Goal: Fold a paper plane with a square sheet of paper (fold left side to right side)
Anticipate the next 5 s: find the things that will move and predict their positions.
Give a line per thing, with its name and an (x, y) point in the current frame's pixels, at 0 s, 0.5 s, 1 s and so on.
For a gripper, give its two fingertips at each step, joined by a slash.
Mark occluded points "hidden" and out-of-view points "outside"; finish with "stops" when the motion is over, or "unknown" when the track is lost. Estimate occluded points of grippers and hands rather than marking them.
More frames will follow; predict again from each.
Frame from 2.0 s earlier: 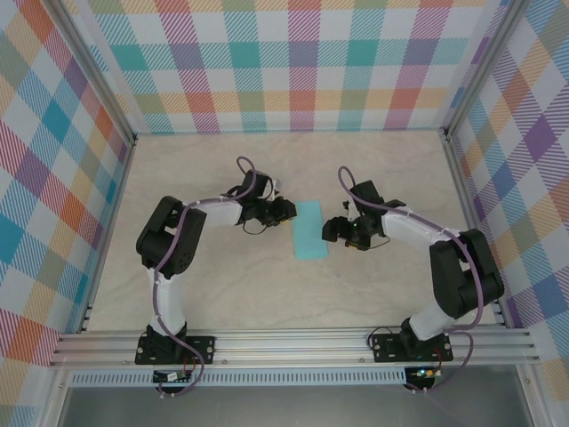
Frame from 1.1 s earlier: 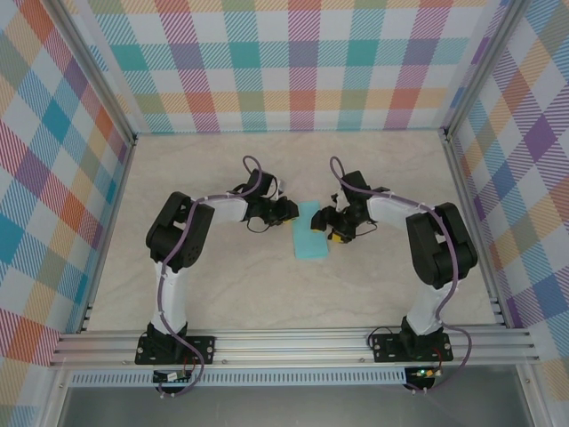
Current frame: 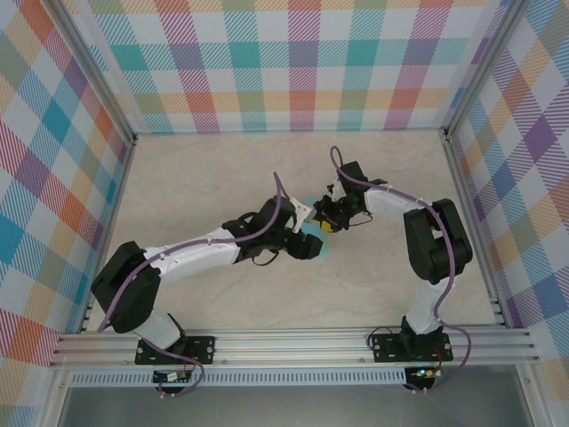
robot's left gripper: (303, 234)/(318, 243) (306, 243)/(325, 259) (307, 240)/(322, 255) (313, 247)/(315, 249) (313, 249)/(313, 249) (310, 248)/(310, 248) (303, 243)/(303, 243) (298, 239)/(298, 239) (293, 243)/(293, 243) stops
robot's right gripper: (309, 221)/(317, 226) (307, 213)/(315, 219) (307, 215)/(315, 220) (307, 215)/(316, 221) (310, 210)/(323, 217) (340, 213)/(349, 219) (319, 245)/(320, 246) (319, 250)/(320, 250) stops

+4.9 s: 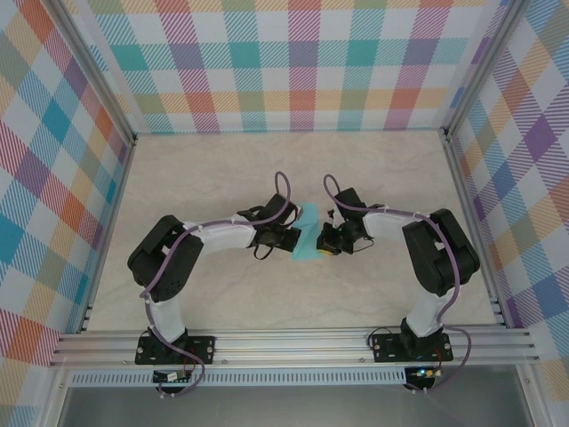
robot's left gripper: (293, 240)/(293, 240) (293, 238)/(293, 238) (292, 238)/(292, 238) (292, 240)/(292, 240) (292, 240)/(292, 240) (292, 240)/(292, 240) (292, 240)/(292, 240) (292, 240)/(292, 240) (290, 236)/(295, 238) (301, 238)/(307, 240) (301, 248)/(306, 250)
robot's right gripper: (318, 250)/(319, 250) (318, 250)/(319, 250) (318, 250)/(319, 250) (318, 250)/(319, 251) (317, 247)/(318, 248) (304, 229)/(304, 229) (303, 231)/(303, 231) (307, 234)/(307, 234) stops

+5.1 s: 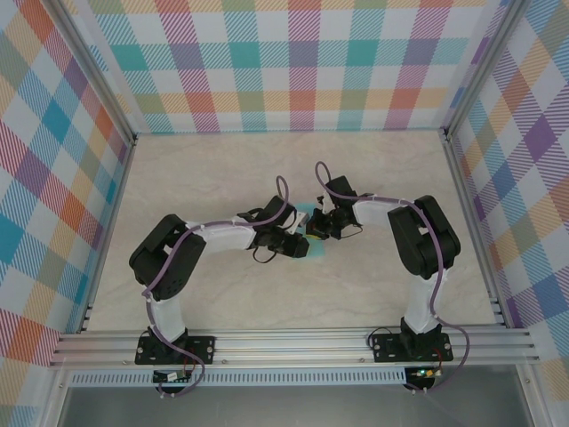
robot's left gripper: (301, 249)/(306, 251) (298, 252)/(303, 253) (299, 253)/(299, 253) (299, 253)/(299, 253) (299, 253)/(299, 253) (299, 253)/(299, 253) (299, 253)/(299, 253) (298, 253)/(298, 253) (298, 254)/(298, 254) (295, 257)/(295, 257) (288, 263)/(288, 263)
robot's right gripper: (308, 234)/(308, 234) (308, 234)/(308, 234) (310, 231)/(310, 231) (303, 242)/(303, 242) (303, 241)/(303, 241) (306, 240)/(306, 240) (317, 231)/(317, 231) (328, 225)/(328, 225) (304, 234)/(305, 234) stops

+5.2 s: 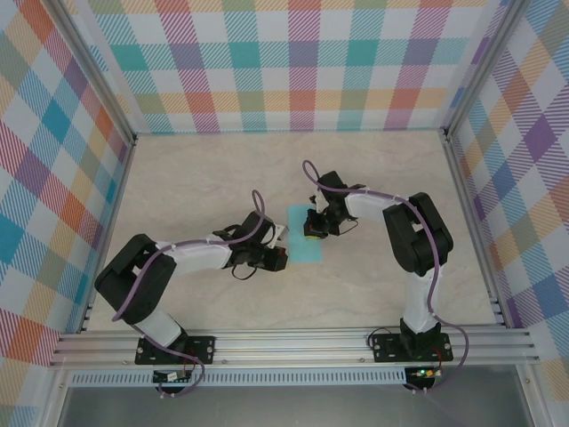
light blue paper: (305, 233) (305, 233) (305, 233) (305, 232) (306, 231) (305, 232) (305, 231) (312, 208) (320, 174) (319, 165) (318, 165)
robot's left gripper: (285, 263)/(285, 263) (297, 254)/(297, 254) (291, 260)/(291, 260) (275, 252)/(283, 252) (285, 232)/(294, 230) (292, 232)/(292, 232) (289, 230)/(290, 230) (266, 221)/(283, 217) (272, 195)/(285, 190) (300, 188)/(307, 186) (306, 187)/(307, 187)
robot's right gripper: (307, 236)/(307, 236) (307, 236)/(307, 236) (307, 236)/(307, 236) (304, 222)/(317, 224) (315, 236)/(340, 238) (307, 238)/(329, 244) (297, 230)/(309, 237) (305, 223)/(305, 223) (324, 173)/(324, 173) (315, 173)/(316, 173) (313, 172)/(314, 173)

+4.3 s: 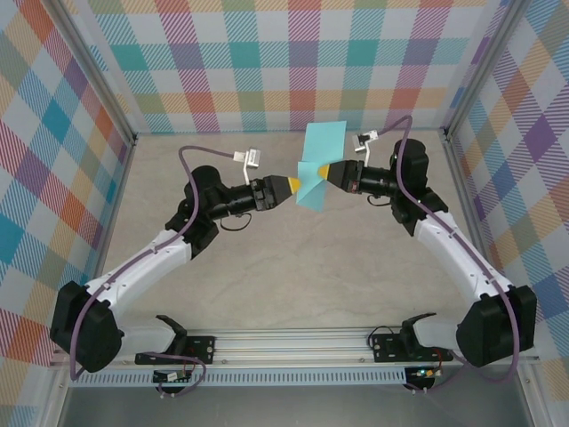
light blue paper: (320, 165) (318, 165) (316, 166) (306, 190) (281, 214) (283, 228) (286, 231) stops
robot's left gripper: (292, 187)/(300, 185) (304, 189)/(308, 187) (306, 186)/(306, 186) (298, 206)/(298, 206) (279, 227)/(279, 227) (281, 239)/(281, 239) (292, 241)/(305, 250) (272, 216)/(297, 218) (261, 228)/(281, 222) (267, 231)/(285, 224) (271, 233)/(286, 226)
robot's right gripper: (318, 172)/(319, 172) (314, 173)/(314, 173) (314, 173)/(316, 175) (343, 193)/(371, 200) (384, 218)/(420, 227) (398, 224)/(435, 234) (397, 225)/(434, 236) (363, 226)/(395, 234) (305, 215)/(324, 225) (286, 196)/(302, 206) (285, 203)/(303, 212)

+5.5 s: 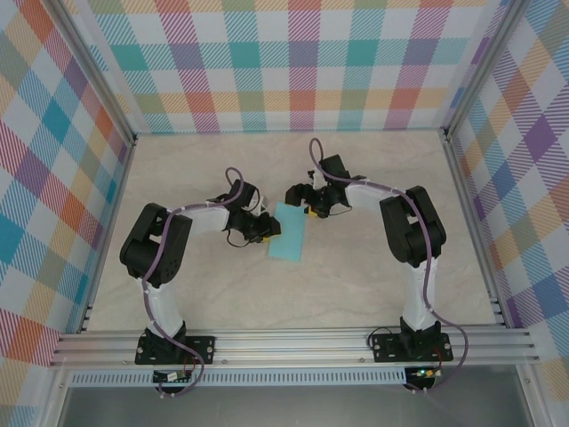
robot's left gripper: (275, 236)/(280, 234) (276, 236)/(276, 236) (279, 237)/(279, 237) (280, 237)/(280, 237) (279, 239)/(279, 239) (262, 232)/(276, 225) (280, 212)/(285, 210) (292, 218)/(296, 216) stops
robot's right gripper: (286, 203)/(304, 211) (294, 206)/(316, 206) (278, 277)/(296, 254) (271, 263)/(280, 247) (277, 254)/(277, 253) (280, 253)/(280, 253) (282, 253)/(282, 253) (284, 253)/(284, 253) (290, 249)/(290, 249) (295, 239)/(295, 239) (301, 241)/(301, 241)

